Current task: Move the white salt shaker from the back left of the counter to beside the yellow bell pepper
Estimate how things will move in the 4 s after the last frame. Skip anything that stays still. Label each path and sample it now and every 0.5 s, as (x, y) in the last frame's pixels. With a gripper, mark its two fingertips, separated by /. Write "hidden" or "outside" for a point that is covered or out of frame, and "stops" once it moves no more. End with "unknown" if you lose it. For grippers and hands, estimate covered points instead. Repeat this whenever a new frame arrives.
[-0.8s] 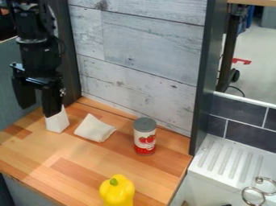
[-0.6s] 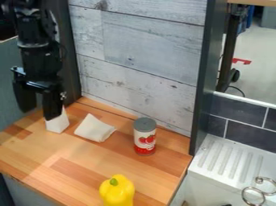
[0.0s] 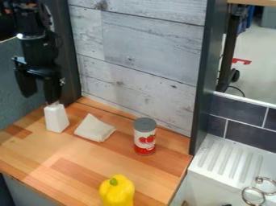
white salt shaker: (56, 116) (56, 116) (56, 116) (56, 116) (57, 121) (59, 133) (67, 142) (78, 151) (88, 159)
black robot gripper: (30, 95)/(52, 102) (35, 96)/(57, 102) (39, 98)/(61, 105) (42, 104)/(63, 110) (45, 112)/(61, 115) (45, 122)/(63, 125) (53, 128)/(72, 131) (63, 132)/(84, 138) (73, 137)/(96, 144)

